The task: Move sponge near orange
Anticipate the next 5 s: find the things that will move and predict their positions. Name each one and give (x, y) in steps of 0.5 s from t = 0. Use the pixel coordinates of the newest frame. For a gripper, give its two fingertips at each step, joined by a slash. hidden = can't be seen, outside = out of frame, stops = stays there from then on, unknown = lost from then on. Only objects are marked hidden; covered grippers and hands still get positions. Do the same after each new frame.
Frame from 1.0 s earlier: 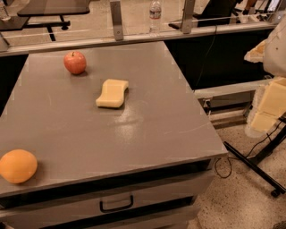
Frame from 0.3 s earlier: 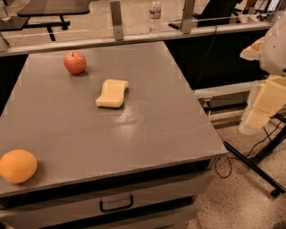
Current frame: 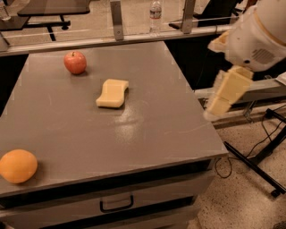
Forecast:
yellow and green sponge: (113, 93) (113, 93) (113, 93) (113, 93) (112, 94) (110, 95) (109, 95) (107, 95) (101, 95) (88, 106) (75, 117)
robot gripper with yellow fingers: (210, 117)/(210, 47) (156, 95)/(163, 35) (128, 93)/(138, 41) (112, 100)/(123, 57) (106, 105)/(116, 69) (105, 110)/(112, 79) (105, 109)/(106, 89) (103, 108)/(103, 89) (97, 107)/(97, 89) (85, 115)/(84, 97) (73, 123)/(71, 104)

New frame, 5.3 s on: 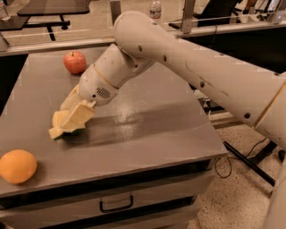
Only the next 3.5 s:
yellow and green sponge: (67, 125) (64, 140) (61, 147) (59, 151) (62, 158) (63, 162) stops
robot gripper with yellow fingers: (66, 128)/(62, 109) (60, 137)/(56, 125) (55, 140)/(50, 132) (52, 144)/(47, 133) (52, 151)/(45, 130) (59, 160)/(45, 118) (77, 164)/(55, 107) (98, 163)/(71, 104)

